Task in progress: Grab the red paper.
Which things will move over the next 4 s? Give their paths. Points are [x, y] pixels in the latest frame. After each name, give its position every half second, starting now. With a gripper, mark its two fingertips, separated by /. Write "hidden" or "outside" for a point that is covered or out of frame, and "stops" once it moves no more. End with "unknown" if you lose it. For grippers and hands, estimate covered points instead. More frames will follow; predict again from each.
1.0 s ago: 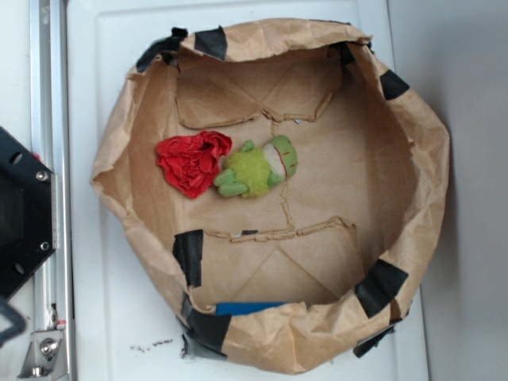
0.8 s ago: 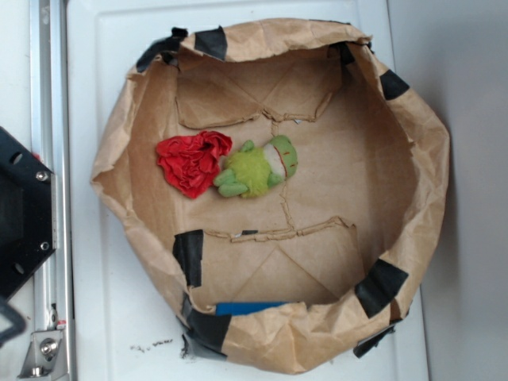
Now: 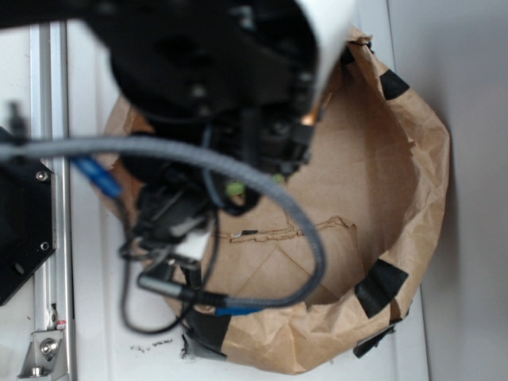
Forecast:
crumpled red paper: hidden [193, 163] [193, 163] [193, 163] [193, 163] [193, 163] [195, 164] [226, 153] [278, 137]
black robot gripper: [194, 115]/[282, 151] [203, 132]/[275, 161] [208, 123]/[274, 152] [165, 134]/[225, 162] [167, 140]/[225, 164] [169, 145]/[217, 165] [183, 151]/[203, 160] [212, 138]/[234, 147] [260, 116]/[286, 127]

